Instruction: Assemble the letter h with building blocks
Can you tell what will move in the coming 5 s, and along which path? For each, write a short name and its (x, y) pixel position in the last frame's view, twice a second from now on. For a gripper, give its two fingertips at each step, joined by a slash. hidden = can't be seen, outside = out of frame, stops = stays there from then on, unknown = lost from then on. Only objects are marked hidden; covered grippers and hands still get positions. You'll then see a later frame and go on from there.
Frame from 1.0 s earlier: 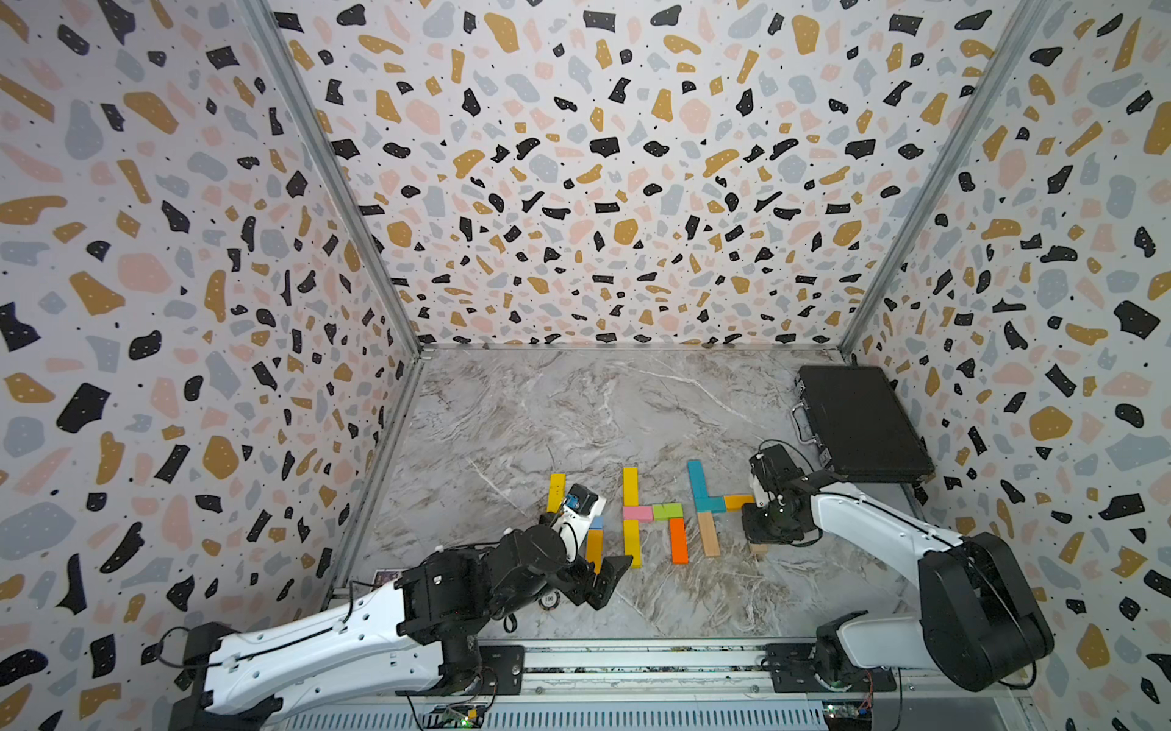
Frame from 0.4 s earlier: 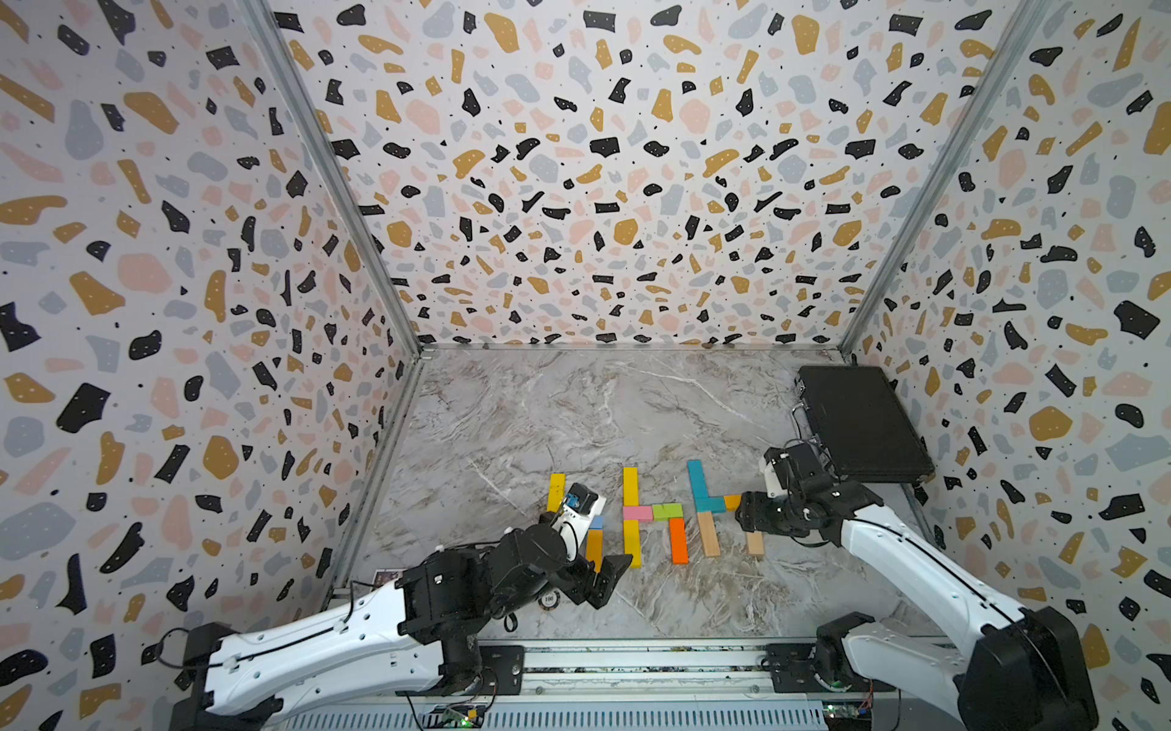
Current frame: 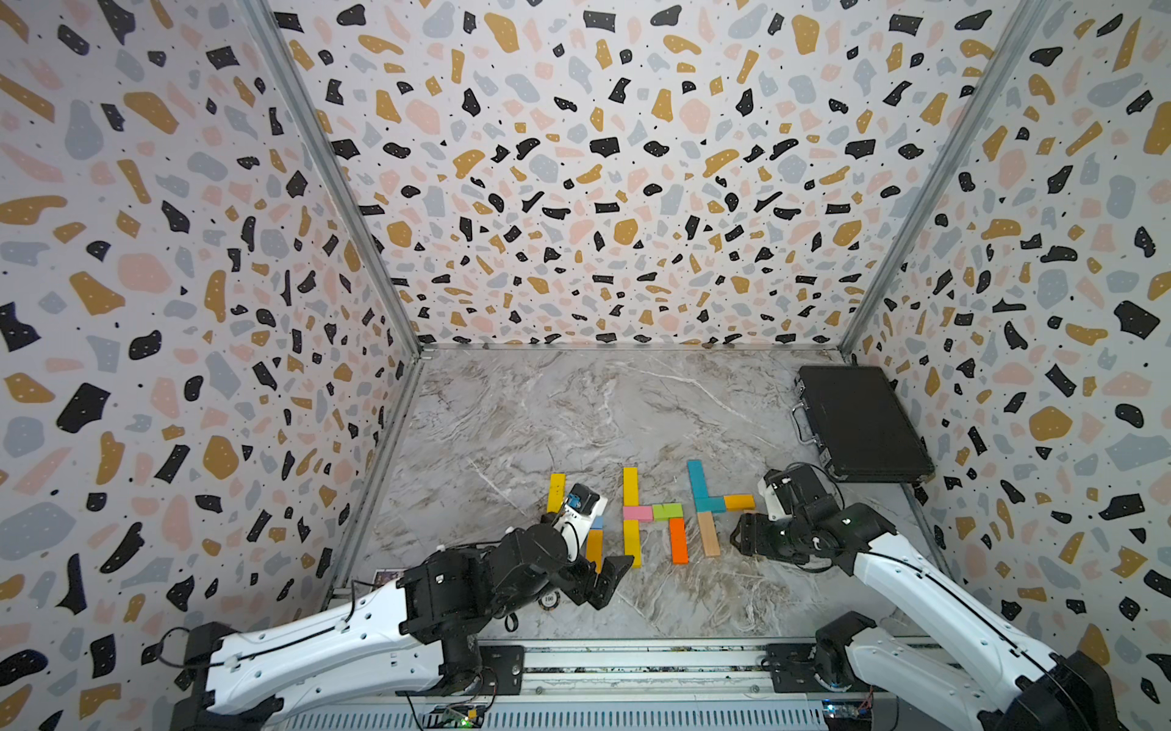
robot's left gripper: (589, 525)/(631, 557) (593, 523)/(635, 556) (594, 523)/(635, 556) (594, 523)/(636, 557) (595, 524)/(636, 557) (543, 452)/(596, 474) (471, 420)/(520, 416) (446, 466)/(491, 459) (452, 471)/(496, 464) (441, 467)/(485, 457) (440, 467)/(485, 457)
robot's right gripper: (730, 536)/(762, 544) (740, 493)/(774, 511) (740, 488)/(769, 511) (731, 489)/(757, 511) (737, 484)/(764, 505) (751, 456)/(787, 475) (745, 451)/(777, 469) (744, 452)/(775, 470) (754, 452)/(787, 473) (781, 440)/(826, 457) (786, 457)/(833, 464)

